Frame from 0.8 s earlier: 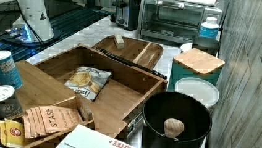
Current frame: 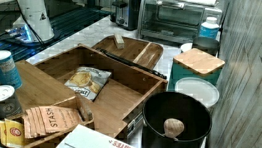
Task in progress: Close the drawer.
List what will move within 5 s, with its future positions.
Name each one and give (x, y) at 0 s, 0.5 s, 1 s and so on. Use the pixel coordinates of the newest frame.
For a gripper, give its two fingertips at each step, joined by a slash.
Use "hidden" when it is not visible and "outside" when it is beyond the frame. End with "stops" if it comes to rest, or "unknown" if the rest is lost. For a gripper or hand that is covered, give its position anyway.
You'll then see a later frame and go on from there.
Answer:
wooden drawer with black handle: (104, 83) (104, 83) (104, 83) (104, 83) (104, 83) (102, 84) (93, 91) (83, 97) (73, 104) (67, 108) (61, 112)
black robot gripper: outside outside (148, 41)/(151, 42) (146, 49)/(149, 50) (143, 57)/(146, 57) (138, 64)/(141, 65) (126, 71)/(129, 72) (114, 79)/(117, 80) (102, 86)/(105, 87) (96, 90)/(100, 92) (91, 95)/(94, 96)

